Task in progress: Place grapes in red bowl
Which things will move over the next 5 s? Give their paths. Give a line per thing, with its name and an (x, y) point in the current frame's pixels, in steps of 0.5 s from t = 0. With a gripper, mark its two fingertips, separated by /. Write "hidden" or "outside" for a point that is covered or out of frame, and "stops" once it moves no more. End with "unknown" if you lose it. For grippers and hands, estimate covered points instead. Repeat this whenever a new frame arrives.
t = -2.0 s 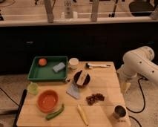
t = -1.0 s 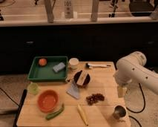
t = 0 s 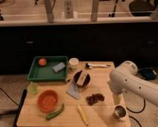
robot's right gripper: (117, 104)/(109, 85) (113, 106)/(105, 88) (109, 107)/(101, 89) (105, 108)/(97, 91) (102, 108)/(94, 91) (101, 108)/(94, 92) (101, 108)/(94, 92) (101, 108)/(95, 92) (102, 107)/(95, 93) (100, 103)/(97, 97) (100, 99)/(99, 97)

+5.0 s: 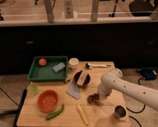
bunch of dark grapes: (96, 97) (95, 95) (93, 94) (91, 94) (89, 94) (86, 95) (83, 96) (80, 98) (75, 99) (70, 100) (65, 101)
robot's right gripper: (100, 99)/(99, 97) (99, 96)/(98, 95) (97, 95)/(96, 94) (95, 94)/(94, 93) (92, 94)/(92, 93) (90, 95)/(89, 94) (87, 97)/(86, 95) (84, 98)/(83, 97) (79, 99)/(78, 98) (76, 100)/(75, 98) (69, 101)/(68, 99)

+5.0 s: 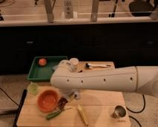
bunch of dark grapes: (65, 101) (60, 103) (55, 104) (54, 104) (52, 104) (51, 103) (50, 102) (49, 101) (49, 101) (49, 100) (48, 99)
robot's right gripper: (69, 101)/(68, 99) (64, 102)/(63, 101) (60, 103)/(58, 102) (58, 103)/(57, 102) (56, 102)/(55, 101) (55, 102)/(54, 100) (54, 101)/(53, 100) (54, 100)/(53, 99) (54, 99)/(52, 98) (53, 98)/(52, 97) (53, 97)/(52, 96)

